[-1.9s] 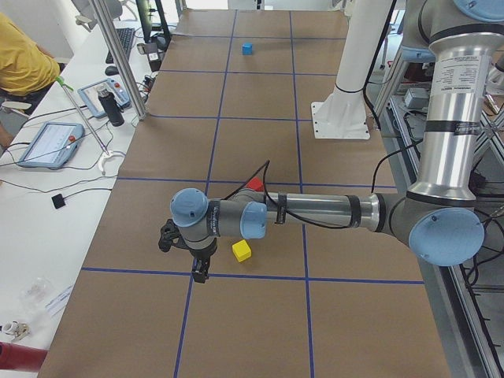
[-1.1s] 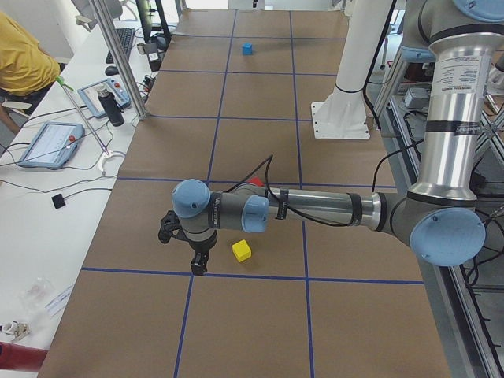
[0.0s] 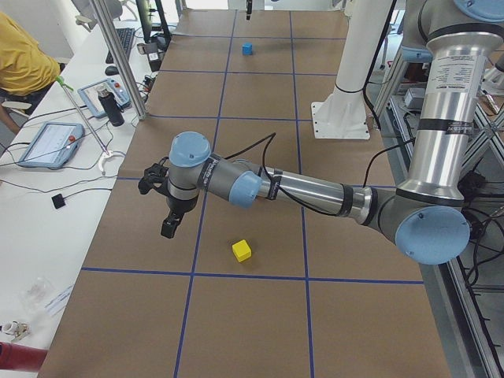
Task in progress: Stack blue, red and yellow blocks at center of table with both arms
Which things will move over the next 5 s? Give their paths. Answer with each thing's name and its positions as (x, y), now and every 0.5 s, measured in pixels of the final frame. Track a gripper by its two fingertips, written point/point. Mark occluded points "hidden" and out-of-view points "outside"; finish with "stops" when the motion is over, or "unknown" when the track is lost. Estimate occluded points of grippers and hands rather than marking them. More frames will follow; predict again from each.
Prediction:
blue block: (247, 49) (247, 49) (247, 49) (245, 49) (242, 50) (239, 51) (234, 65) (229, 82) (232, 96) (234, 109) (234, 114)
robot's right gripper: (248, 22)/(248, 16) (248, 39)/(250, 32) (246, 49)/(248, 41) (244, 52)/(246, 43) (246, 55)/(247, 49) (240, 56)/(241, 51) (229, 67)/(229, 62) (229, 91)/(229, 85) (232, 112)/(232, 106) (234, 119)/(235, 112) (233, 121)/(234, 113)

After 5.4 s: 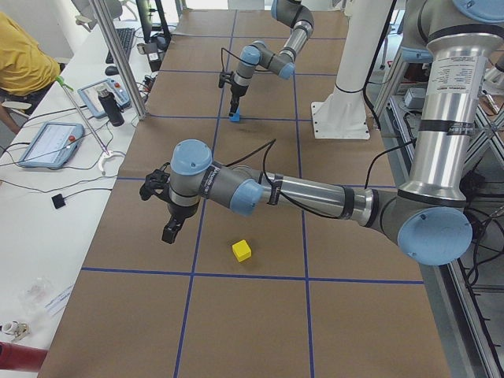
red block: hidden hidden (254, 187) (254, 187) (254, 187) (254, 187) (254, 187) (253, 184) (243, 158) (233, 132) (231, 112)
robot's left gripper: (171, 240)/(186, 216) (168, 231)/(184, 209) (186, 199)/(201, 181) (216, 179)/(229, 164) (242, 178)/(256, 165) (246, 187)/(260, 174) (246, 191)/(260, 178) (249, 188)/(257, 181) (240, 168)/(247, 160) (231, 140)/(234, 131) (227, 114)/(229, 106)
robot's right gripper: (230, 117)/(231, 106) (212, 91)/(214, 82) (210, 62)/(209, 54) (218, 39)/(214, 32) (224, 29)/(219, 22) (224, 29)/(219, 22) (225, 29)/(221, 22) (225, 29)/(221, 22) (228, 30)/(224, 23) (234, 24)/(231, 17) (242, 17)/(240, 9)

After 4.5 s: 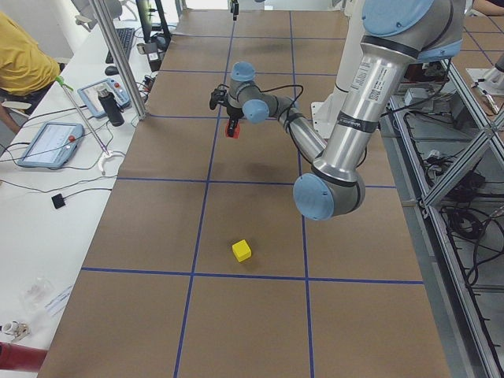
red block: (232, 130) (231, 110) (230, 98) (232, 101) (233, 102) stops
robot's left gripper: (231, 137)/(234, 128) (227, 112)/(228, 104) (230, 102)/(231, 95) (233, 106)/(234, 99) (233, 109)/(234, 102) stops
robot's right gripper: (235, 23)/(233, 16) (242, 16)/(240, 9) stops

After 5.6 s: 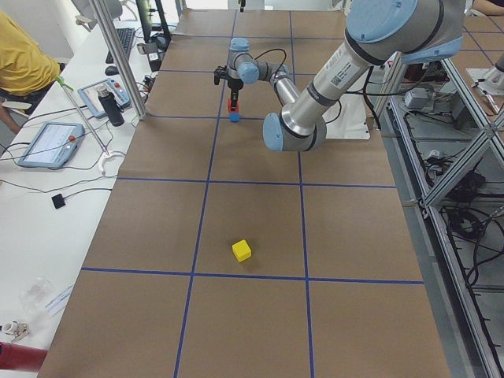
yellow block: (242, 250) (242, 250) (242, 250) (242, 250) (242, 250) (242, 250) (242, 250) (242, 250) (242, 250) (242, 250) (233, 225)
robot's left gripper: (233, 111)/(234, 105) (231, 113)/(233, 102) (229, 107)/(231, 96) (222, 117)/(228, 104) (211, 165)/(224, 153) (219, 228)/(237, 214) (227, 252)/(244, 236) (231, 252)/(248, 236) (227, 254)/(244, 238) (230, 255)/(247, 239) (235, 252)/(247, 241)

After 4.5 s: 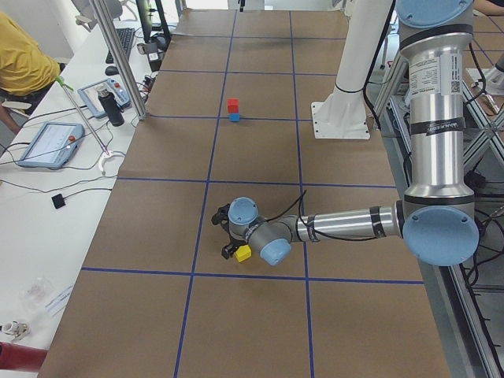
yellow block: (242, 250) (233, 222) (224, 194) (214, 166) (223, 129) (231, 94) (231, 95) stops
robot's left gripper: (231, 255)/(248, 239) (235, 251)/(247, 240) (226, 215)/(235, 205) (209, 173)/(215, 163) (221, 130)/(224, 122) (227, 100)/(228, 93) (229, 99)/(230, 92) (229, 101)/(230, 95) stops

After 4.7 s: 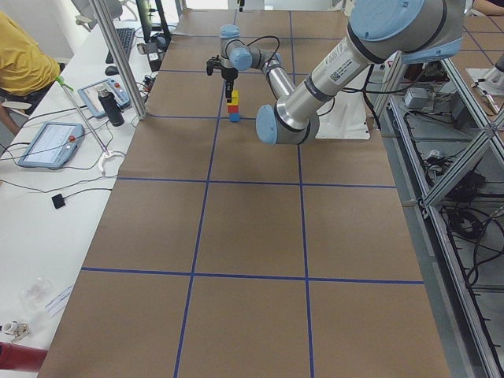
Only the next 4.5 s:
robot's left gripper: (229, 103)/(231, 97) (229, 105)/(231, 97) (230, 100)/(232, 88) (231, 100)/(236, 89) (218, 138)/(229, 125) (213, 203)/(225, 183) (223, 249)/(230, 223) (228, 260)/(233, 232) (224, 261)/(230, 233) (224, 262)/(231, 234)

